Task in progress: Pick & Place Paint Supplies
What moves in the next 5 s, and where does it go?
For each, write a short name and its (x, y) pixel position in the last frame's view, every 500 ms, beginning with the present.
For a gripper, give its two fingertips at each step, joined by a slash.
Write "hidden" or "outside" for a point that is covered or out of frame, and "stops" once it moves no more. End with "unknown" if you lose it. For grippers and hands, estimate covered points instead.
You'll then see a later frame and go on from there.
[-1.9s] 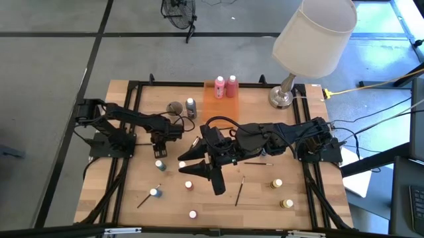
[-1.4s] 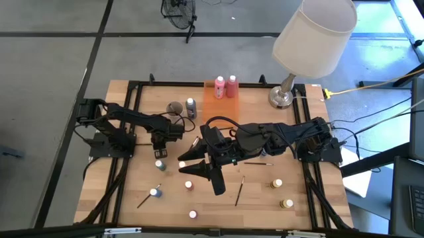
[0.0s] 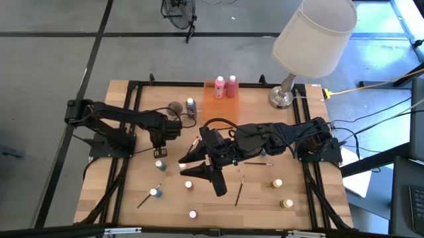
thin black paintbrush: (148, 149) (158, 142) (164, 129) (168, 115) (168, 107) (170, 106) (170, 107) (171, 106) (173, 106) (174, 108) (176, 110)
robot's left gripper: (161, 145)/(161, 145) (170, 137)/(170, 137) (173, 121)/(173, 121) (166, 101)/(166, 101) (162, 98)/(162, 98) (164, 98)/(164, 98) (164, 100)/(164, 100) (166, 96)/(166, 96) (168, 94)/(168, 94) (171, 97)/(171, 97) (174, 100)/(175, 102)
robot's right gripper: (180, 174)/(179, 163) (183, 181)/(180, 170) (189, 197)/(183, 184) (197, 202)/(190, 190) (205, 202)/(198, 190) (215, 202)/(207, 191) (212, 194)/(205, 183) (210, 179)/(203, 170) (208, 172)/(201, 163) (206, 168)/(200, 158) (207, 163)/(200, 155)

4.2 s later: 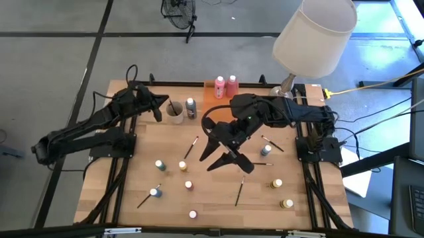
robot's left gripper: (169, 96)/(169, 96) (173, 99)/(173, 99) (172, 97)/(174, 100) (170, 87)/(173, 92) (166, 74)/(170, 80) (168, 81)/(173, 91) (177, 85)/(181, 94) (178, 90)/(182, 100) (183, 93)/(188, 101) (187, 95)/(192, 103) (188, 94)/(194, 102)

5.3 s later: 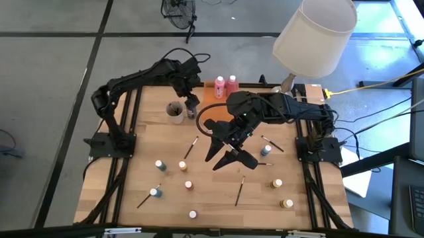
dark gray paint bottle: (191, 108) (191, 108) (191, 108) (191, 108) (191, 108) (191, 108) (191, 108) (191, 109) (190, 109) (189, 107) (193, 96)
robot's left gripper: (189, 97)/(194, 105) (189, 98)/(194, 105) (188, 99)/(193, 105) (188, 99)/(192, 105) (188, 99)/(192, 104) (188, 99)/(192, 104) (188, 101)/(192, 106) (188, 101)/(191, 105) (186, 100)/(189, 104) (187, 100)/(190, 104) (190, 87)/(192, 91)

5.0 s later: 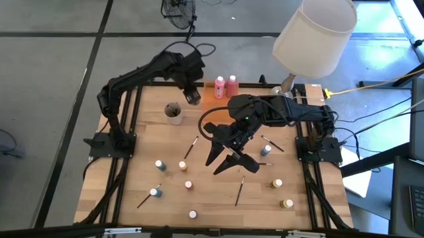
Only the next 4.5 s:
dark gray paint bottle: (193, 96) (197, 80) (203, 82) (206, 84) (207, 85) (207, 86) (208, 87) stops
robot's left gripper: (190, 87)/(192, 91) (191, 71)/(193, 75) (198, 73)/(199, 77) (200, 74)/(202, 77) (203, 75)/(205, 79) (202, 79)/(204, 82) (204, 78)/(206, 82) (206, 80)/(207, 84) stops
robot's right gripper: (214, 175)/(207, 166) (214, 175)/(207, 167) (212, 168)/(206, 160) (214, 161)/(208, 153) (214, 161)/(208, 153) (214, 161)/(208, 153) (211, 156)/(206, 148) (209, 153)/(204, 146) stops

